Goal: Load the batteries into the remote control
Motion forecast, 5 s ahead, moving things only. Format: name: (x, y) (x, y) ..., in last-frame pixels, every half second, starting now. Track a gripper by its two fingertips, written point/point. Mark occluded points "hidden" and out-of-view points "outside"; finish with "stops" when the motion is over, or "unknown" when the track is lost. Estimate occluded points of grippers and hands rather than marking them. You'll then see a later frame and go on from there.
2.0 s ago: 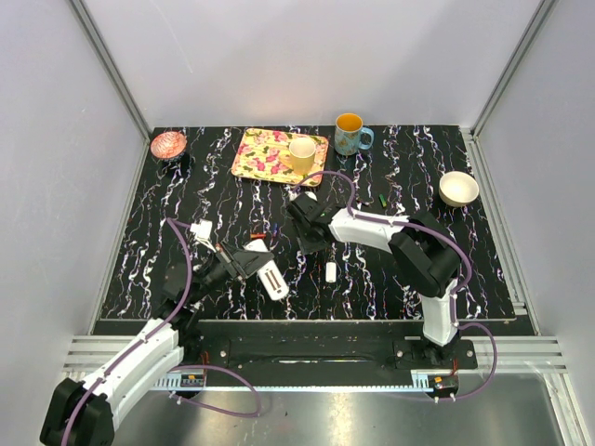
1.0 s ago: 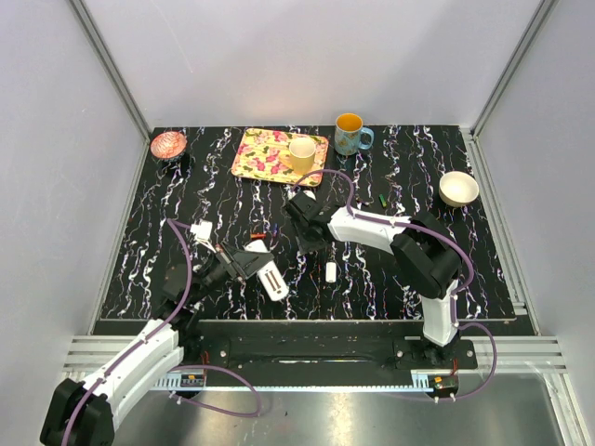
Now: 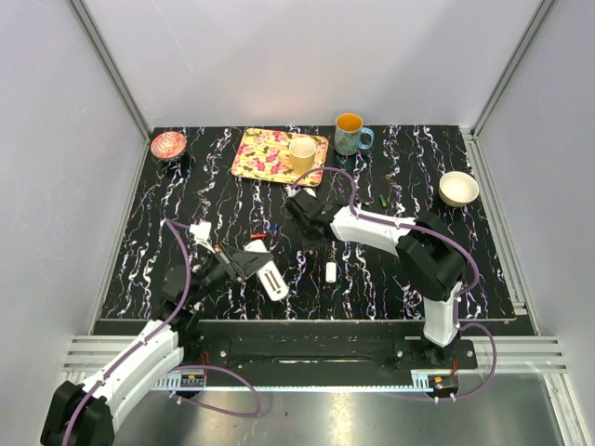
white remote control: (267, 269) (267, 269) (267, 269) (269, 267) (278, 261) (298, 263) (301, 264) (302, 264) stops
left gripper: (273, 256)/(265, 262) (273, 256)/(265, 262) (273, 256)/(265, 262) (275, 253)/(267, 259) (282, 247)/(275, 254) (302, 248)/(294, 256) (303, 249)/(296, 256) stops
right gripper: (304, 251)/(311, 249) (305, 255)/(311, 253) (305, 255)/(311, 253) (312, 259)/(318, 257) (328, 271)/(333, 269) (323, 281)/(329, 279) (308, 279)/(313, 277) stops

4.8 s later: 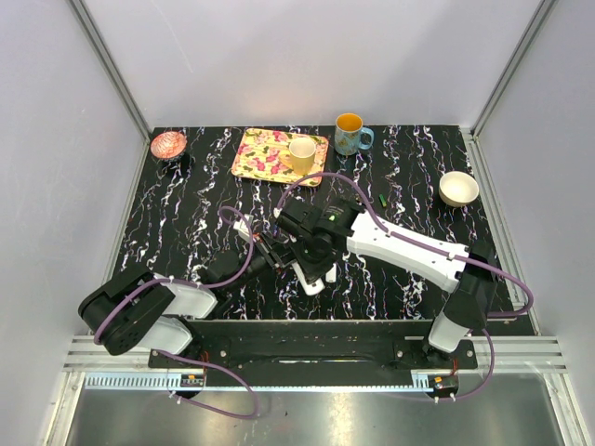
white remote control: (304, 268) (304, 269) (303, 266) (301, 263) (299, 262) (298, 263) (297, 264) (297, 263) (297, 261) (300, 258) (303, 255)
left gripper: (305, 252)/(297, 259) (305, 252)/(297, 259) (305, 250)/(297, 258) (304, 248)/(296, 255) (301, 246)/(293, 253) (299, 246)/(292, 254) (298, 247)/(290, 255) (297, 246)/(290, 254) (300, 244)/(293, 252) (307, 240)/(300, 247) (313, 236)/(306, 244)
right gripper: (308, 282)/(313, 281) (308, 282)/(313, 281) (305, 281)/(311, 279) (303, 279)/(309, 277) (300, 276)/(307, 274) (297, 274)/(305, 272) (294, 272)/(303, 270) (295, 273)/(306, 275) (307, 269)/(316, 270) (308, 273)/(327, 286) (307, 276)/(334, 300)

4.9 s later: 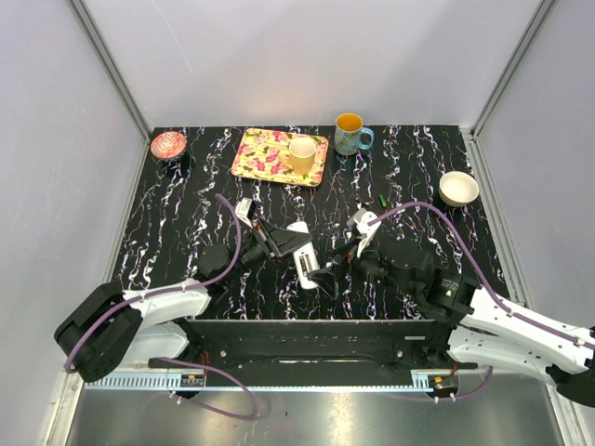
white remote control: (303, 255) (304, 256) (305, 257) (306, 259) (306, 260) (308, 262) stops
black battery: (303, 265) (304, 267) (305, 268) (306, 269) (306, 269) (307, 271) (309, 272) hidden hidden hidden (308, 276)
left gripper: (313, 236)/(306, 243) (314, 238)/(307, 245) (314, 240)/(307, 247) (316, 241)/(308, 248) (316, 242)/(309, 249) (318, 244)/(311, 251) (320, 245)/(312, 252) stops
right gripper: (308, 275)/(335, 299) (303, 280)/(332, 303) (300, 282)/(330, 304) (301, 282)/(331, 304) (301, 281)/(332, 303) (301, 280)/(332, 300) (299, 279)/(331, 298) (296, 278)/(327, 295) (293, 278)/(324, 293) (298, 274)/(330, 291) (306, 269)/(338, 289)

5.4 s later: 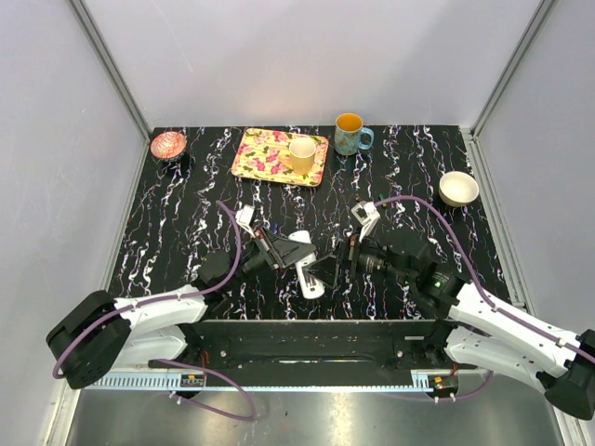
white remote control: (306, 265) (305, 264) (304, 264) (303, 263) (302, 263) (294, 262) (280, 261) (275, 264) (273, 266) stops
black battery: (307, 275) (306, 275) (305, 275) (304, 275) (303, 274) (295, 271) (281, 270) (276, 273) (274, 275) stops
left gripper: (316, 247)/(309, 255) (315, 247)/(307, 254) (313, 246)/(306, 254) (313, 246)/(305, 253) (312, 245)/(305, 253) (302, 244)/(294, 251) (286, 243)/(279, 251) (283, 247)/(275, 255) (281, 249)/(273, 257) stops
right gripper: (303, 269)/(334, 288) (301, 265)/(331, 284) (299, 263)/(328, 281) (298, 262)/(328, 280) (298, 261)/(327, 280) (314, 249)/(336, 270) (350, 223)/(363, 236) (372, 208)/(384, 214) (376, 201)/(387, 207) (375, 197)/(388, 201) (374, 189)/(387, 193)

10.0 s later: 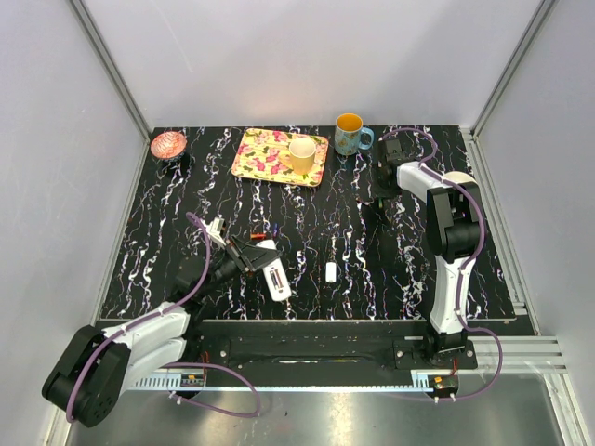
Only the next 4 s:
white remote control: (273, 270) (273, 270) (282, 262) (293, 254) (295, 253) (297, 252) (297, 253) (296, 250) (294, 249)
black battery: (274, 279) (274, 279) (283, 271) (293, 262) (295, 261) (297, 260) (297, 261) hidden hidden
green battery: (380, 202) (382, 206) (346, 233) (310, 259) (303, 261) (302, 261) (302, 261) hidden hidden
left gripper: (282, 253)/(273, 260) (282, 253)/(273, 260) (290, 245)/(282, 252) (300, 236)/(293, 244) (303, 235)/(295, 244) (305, 234)/(297, 242) (306, 234)/(298, 242) (303, 232)/(297, 240) (301, 230)/(296, 238)
right gripper: (377, 198)/(384, 198) (379, 203)/(385, 203) (343, 229)/(349, 229) (306, 255)/(311, 254) (299, 257)/(305, 256) stops

